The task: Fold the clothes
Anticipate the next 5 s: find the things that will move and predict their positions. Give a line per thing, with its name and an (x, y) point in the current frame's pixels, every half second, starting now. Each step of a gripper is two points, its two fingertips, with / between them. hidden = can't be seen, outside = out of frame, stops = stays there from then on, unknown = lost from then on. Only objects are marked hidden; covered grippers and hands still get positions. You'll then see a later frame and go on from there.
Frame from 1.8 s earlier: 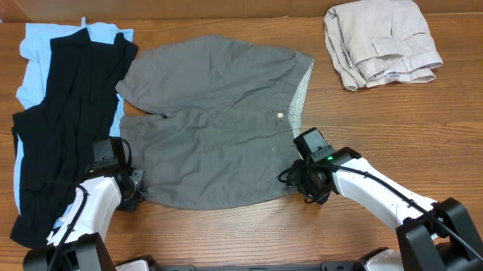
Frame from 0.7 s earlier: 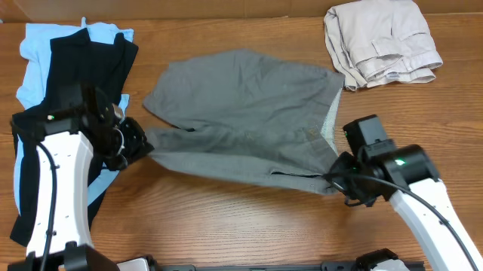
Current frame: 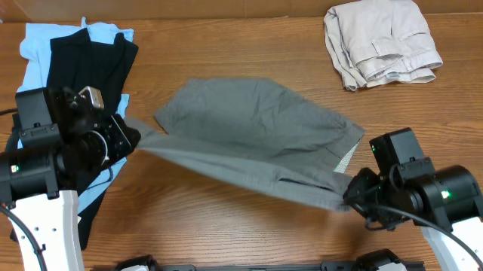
grey shorts: (254, 141) (258, 126) (263, 123) (264, 121) (263, 119) (263, 119) (263, 119) (263, 119) (243, 125) (237, 127) (234, 127)
robot's left gripper: (136, 134)/(136, 134) (172, 84)/(172, 84) (200, 61)/(205, 59) (196, 66)/(225, 56) (190, 74)/(223, 74) (187, 76)/(219, 80) (203, 98)/(226, 103) (215, 105)/(215, 105) (190, 123)/(190, 123) (172, 132)/(182, 130) (157, 109)/(189, 104)
robot's right gripper: (353, 202)/(353, 202) (361, 166)/(361, 166) (360, 127)/(368, 135) (353, 106)/(380, 131) (340, 125)/(365, 140) (314, 144)/(339, 157) (309, 138)/(339, 155) (314, 126)/(347, 141) (317, 123)/(350, 138) (321, 119)/(352, 132) (317, 122)/(347, 135)

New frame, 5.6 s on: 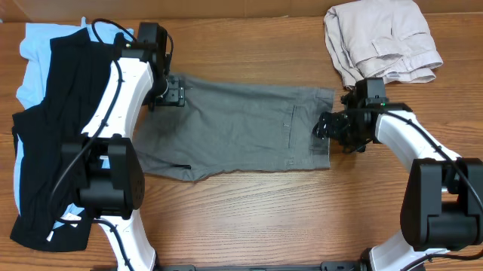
grey shorts: (232, 127) (232, 127) (232, 128) (233, 129) (251, 125) (248, 124) (225, 125) (218, 128) (217, 129) (214, 129) (213, 129)
robot's left gripper: (151, 101)/(179, 102) (149, 125)/(176, 124) (148, 129)/(174, 126) (151, 129)/(173, 126) (171, 128)/(190, 124) (173, 127)/(192, 123) (175, 126)/(193, 122) (174, 130)/(194, 125) (162, 95)/(187, 90) (120, 71)/(147, 61) (121, 72)/(149, 61)
robot's right gripper: (314, 132)/(341, 141) (316, 130)/(337, 138) (314, 125)/(331, 134) (323, 132)/(323, 132) (363, 122)/(363, 122) (306, 112)/(306, 112) (244, 96)/(244, 96) (215, 106)/(215, 106) (214, 102)/(214, 102) (176, 122)/(209, 120) (236, 124)/(240, 124)

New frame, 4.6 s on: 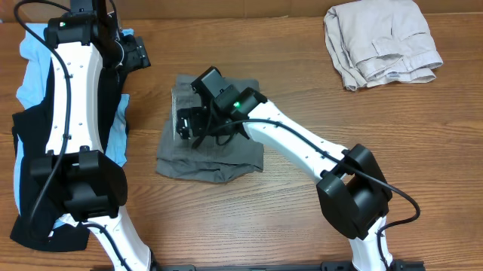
grey shorts: (213, 129) (213, 129) (213, 129) (213, 129) (213, 129) (214, 130) (218, 130) (246, 130) (278, 128) stops
robot's left gripper: (120, 71)/(148, 61) (121, 72)/(150, 61) (132, 70)/(163, 60) (135, 69)/(168, 60) (135, 69)/(168, 60) (134, 69)/(168, 60) (134, 70)/(168, 60) (134, 70)/(168, 60) (133, 67)/(169, 57) (118, 65)/(153, 53) (115, 69)/(151, 57)
robot's right gripper: (180, 129)/(213, 126) (237, 131)/(237, 131) (241, 148)/(241, 148) (255, 154)/(255, 154) (294, 140)/(295, 140) (255, 132)/(270, 132) (263, 136)/(263, 136) (301, 134)/(301, 134) (334, 94)/(347, 97) (232, 110)/(266, 99) (229, 133)/(261, 124)

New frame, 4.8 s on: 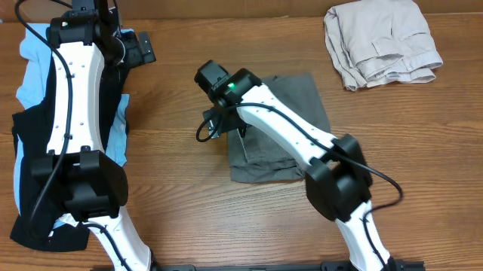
grey shorts: (278, 128) (278, 128) (279, 127) (299, 82) (359, 56) (407, 50) (395, 50) (388, 45) (383, 41) stops
robot's right gripper: (222, 129)/(255, 119) (234, 131)/(258, 126) (252, 127)/(253, 127) (298, 63)/(300, 63) (401, 31)/(403, 33) (428, 25)/(429, 27) (420, 19)/(420, 21) outside/(394, 5) outside/(401, 18) (373, 20)/(408, 36) (385, 16)/(432, 29)

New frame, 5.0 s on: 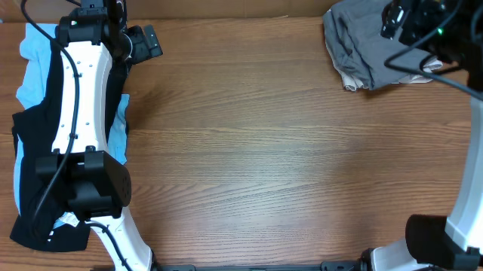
robot's left gripper: (122, 62)/(157, 48) (122, 62)/(157, 48) (122, 62)/(157, 48) (122, 62)/(157, 48) (122, 62)/(157, 48) (122, 62)/(157, 48) (122, 62)/(157, 48) (122, 62)/(157, 48) (122, 62)/(157, 48) (124, 62)/(159, 48) (109, 62)/(150, 50)
robot's right gripper: (385, 16)/(432, 29) (379, 41)/(426, 54) (374, 23)/(421, 34) (368, 67)/(414, 72) (355, 135)/(396, 134) (360, 144)/(401, 141) (353, 147)/(392, 145) (344, 153)/(381, 152) stops

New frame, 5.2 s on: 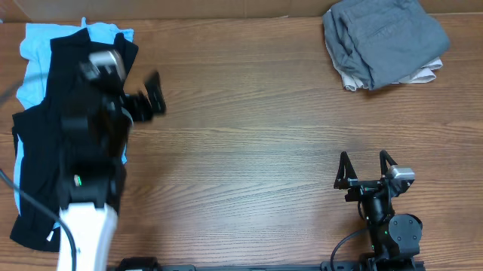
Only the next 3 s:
robot's left gripper: (115, 79)/(159, 78) (126, 137)/(170, 145) (124, 155)/(166, 157) stops

